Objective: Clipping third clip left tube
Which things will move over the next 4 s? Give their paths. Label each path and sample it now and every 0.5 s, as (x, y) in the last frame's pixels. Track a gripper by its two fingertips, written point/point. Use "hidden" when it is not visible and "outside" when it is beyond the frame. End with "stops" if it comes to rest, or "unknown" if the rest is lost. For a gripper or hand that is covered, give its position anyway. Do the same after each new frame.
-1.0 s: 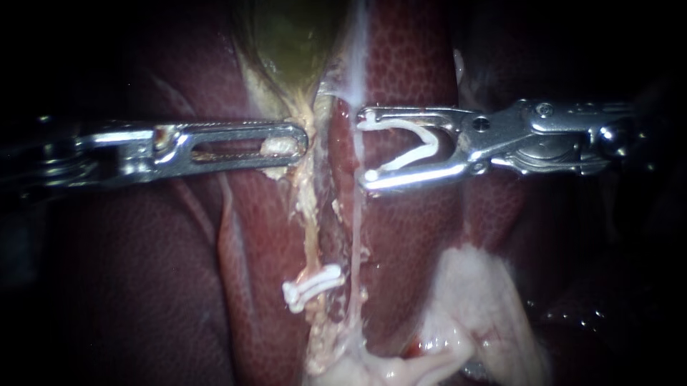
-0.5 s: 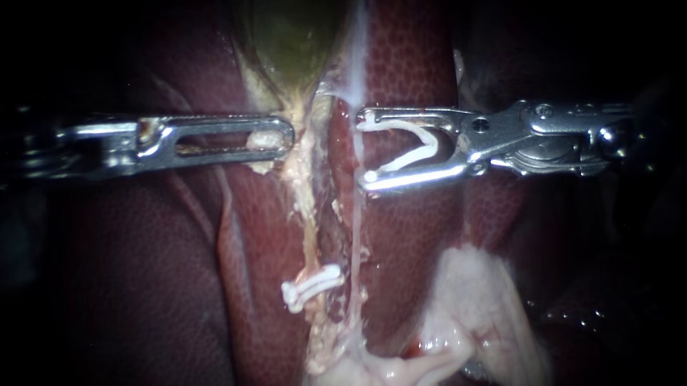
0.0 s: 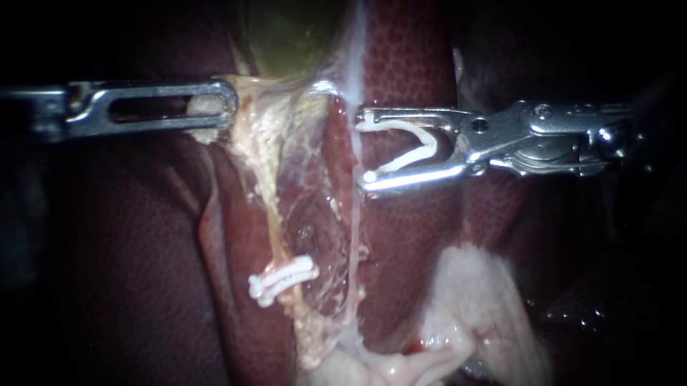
white surgical clip: (400, 148) (400, 148) (362, 176) (316, 213) (287, 238) (267, 251) (262, 246) (257, 241) (254, 238)
yellowish cystic duct: (269, 204) (262, 204) stops
left gripper: (235, 101)/(232, 112) (223, 98)/(220, 109) (222, 98)/(219, 110) (221, 99)/(218, 111) (221, 99)/(218, 111) (222, 100)/(219, 112) (224, 102)/(220, 114) stops
right gripper: (359, 115)/(361, 187) (359, 115)/(361, 188) (325, 144)/(324, 214) (281, 182)/(279, 249) (250, 208)/(251, 274) (229, 224)/(231, 284) (223, 228)/(224, 271) (217, 231)/(218, 259) (214, 233)/(214, 251)

